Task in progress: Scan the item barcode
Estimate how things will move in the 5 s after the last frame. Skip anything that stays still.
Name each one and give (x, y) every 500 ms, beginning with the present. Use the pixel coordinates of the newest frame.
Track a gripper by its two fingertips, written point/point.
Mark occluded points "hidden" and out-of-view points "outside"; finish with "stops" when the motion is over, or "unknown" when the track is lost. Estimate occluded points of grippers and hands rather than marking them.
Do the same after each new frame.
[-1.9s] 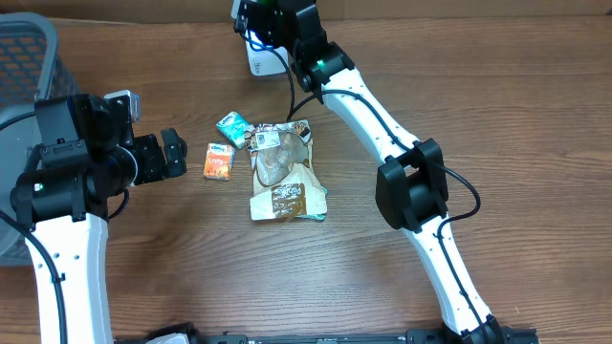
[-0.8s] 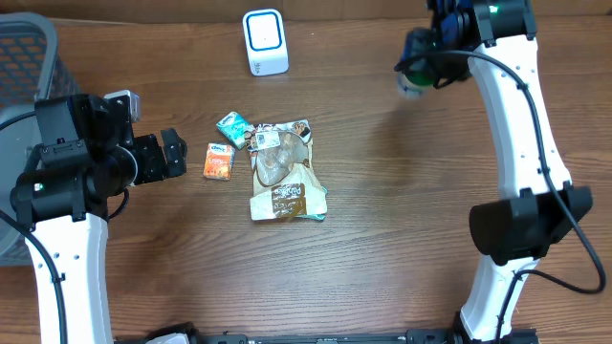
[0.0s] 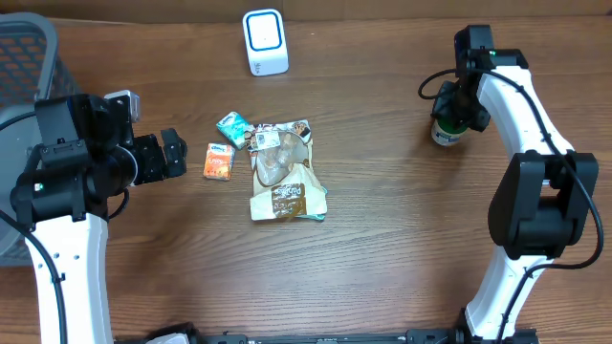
beige and brown snack pouch: (285, 170) (285, 170) (285, 170) (285, 170) (285, 170) (285, 170) (283, 171) (280, 173) (280, 170) (287, 156) (298, 123)
robot's right gripper: (442, 116)/(468, 123) (448, 120)/(473, 128) (447, 121)/(475, 130) (445, 113)/(490, 128) (412, 81)/(454, 100) (325, 132)/(362, 140) (301, 157)/(328, 164) (280, 158)/(304, 164) (283, 170)/(289, 173) (295, 159)/(296, 160) (309, 111)/(310, 110)

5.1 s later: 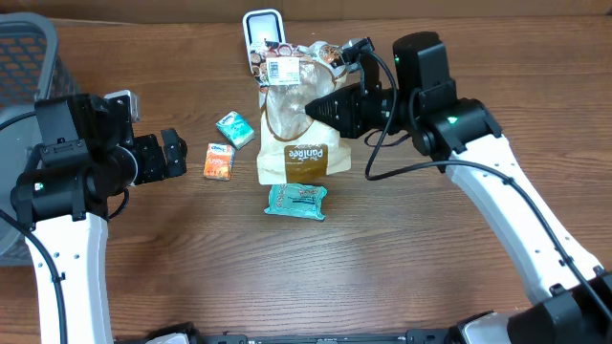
beige and brown snack pouch: (301, 113) (311, 123) (322, 61) (323, 28) (307, 22) (294, 23) (291, 26) (308, 29) (365, 54) (405, 107) (423, 153)
robot's right gripper: (313, 110)/(313, 110) (322, 120)/(322, 120) (339, 53)/(339, 53) (324, 22)/(324, 22) (308, 14)/(308, 14) (297, 22)/(297, 22) (296, 24)/(296, 24) (300, 27)/(300, 27) (371, 45)/(371, 45) (418, 106)/(418, 106) (420, 138)/(442, 136)

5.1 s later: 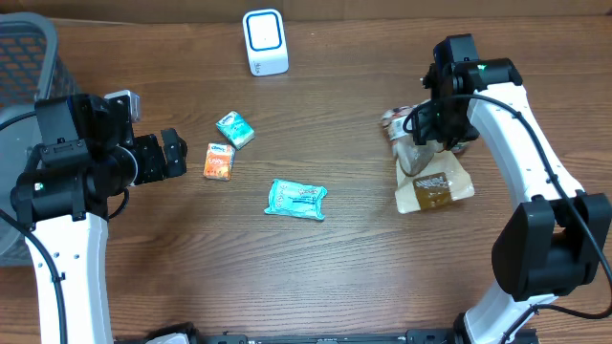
beige and brown snack pouch: (427, 158) (413, 160) (413, 160) (413, 160) (416, 160) stops
robot's right gripper: (417, 138)/(449, 135) (403, 123)/(436, 122) (352, 146)/(369, 146) (375, 171)/(394, 171) (405, 158)/(425, 160) (400, 156)/(414, 158) (350, 181)/(366, 185) (317, 195)/(332, 198) (309, 205)/(320, 208) (314, 204)/(314, 204) (335, 153)/(335, 153)

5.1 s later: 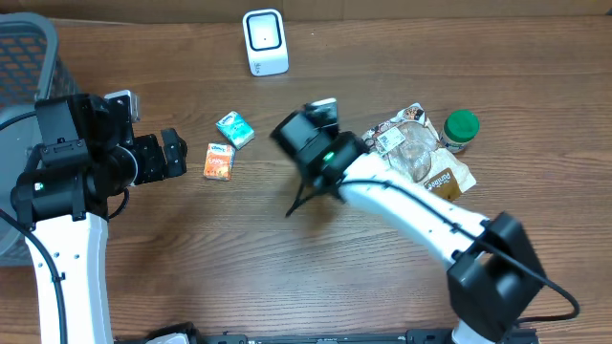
large teal wipes pack: hidden hidden (318, 162) (318, 162) (318, 162) (313, 166) (289, 187) (275, 200) (275, 200) (277, 196) (290, 171)
robot's right gripper: (337, 149)/(337, 149) (339, 151)/(339, 151) (283, 210)/(297, 185) (311, 150)/(332, 143) (345, 156)/(350, 157) (343, 152)/(347, 153) (300, 158)/(305, 157) (281, 175)/(291, 170) (249, 222)/(250, 221) (271, 222)/(272, 221) (299, 194)/(301, 194)

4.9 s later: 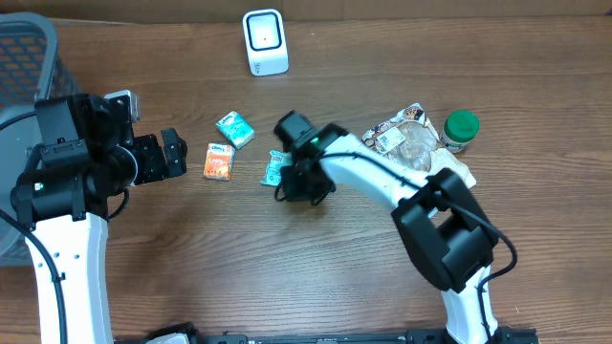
large teal wipes pack: (290, 171) (291, 170) (291, 169) (291, 169) (295, 170) (309, 148) (311, 103) (300, 54) (289, 5) (285, 11) (281, 17)
robot's right gripper: (297, 197)/(298, 197) (306, 162)/(322, 161) (309, 164)/(327, 167) (305, 170)/(317, 173) (309, 175)/(309, 175) (335, 143)/(335, 143) (340, 143)/(340, 143) (343, 130)/(343, 130) (309, 7)/(309, 7) (297, 3)/(297, 3) (285, 15)/(285, 15)

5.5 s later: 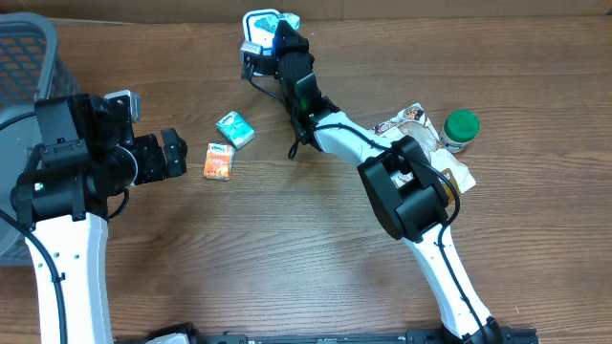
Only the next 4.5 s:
large teal wipes pack: (277, 23) (275, 12) (275, 12) hidden (350, 44) (441, 114) (452, 179) (472, 193) stops
robot's right gripper: (285, 24)/(285, 24) (284, 14)/(284, 14) (284, 14)/(284, 14) outside (386, 60)/(386, 60) (461, 116)/(461, 116) (447, 156)/(460, 165) (434, 143)/(458, 155) (321, 115)/(342, 116) (231, 146)/(246, 145)

